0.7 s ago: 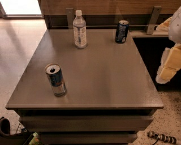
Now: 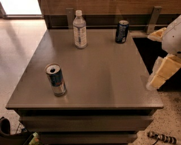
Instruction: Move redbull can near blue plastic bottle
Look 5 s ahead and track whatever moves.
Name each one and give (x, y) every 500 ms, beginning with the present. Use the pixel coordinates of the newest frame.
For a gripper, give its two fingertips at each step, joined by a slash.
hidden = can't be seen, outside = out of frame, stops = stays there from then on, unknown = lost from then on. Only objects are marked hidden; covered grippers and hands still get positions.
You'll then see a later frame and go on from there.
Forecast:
red bull can: (56, 80) (56, 80) (56, 80) (56, 80) (56, 80) (56, 80) (56, 80) (56, 80) (56, 80) (55, 80) (56, 74)
robot gripper: (148, 88)/(148, 37) (130, 89)/(132, 42) (111, 89)/(117, 46) (97, 91)/(104, 50) (91, 93)/(99, 53) (83, 96)/(91, 55) (68, 98)/(78, 57) (57, 98)/(68, 60) (53, 89)/(61, 66) (50, 84)/(56, 70) (51, 77)/(58, 64)

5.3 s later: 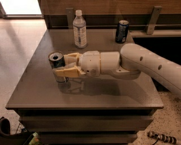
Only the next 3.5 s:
red bull can: (59, 67) (70, 57) (82, 46) (92, 40) (95, 41) (97, 41) stops
robot gripper: (53, 71)/(60, 57) (66, 59)/(72, 49) (78, 47)/(84, 40) (88, 40)/(94, 35) (91, 42)/(97, 36) (93, 42)/(99, 37) stops

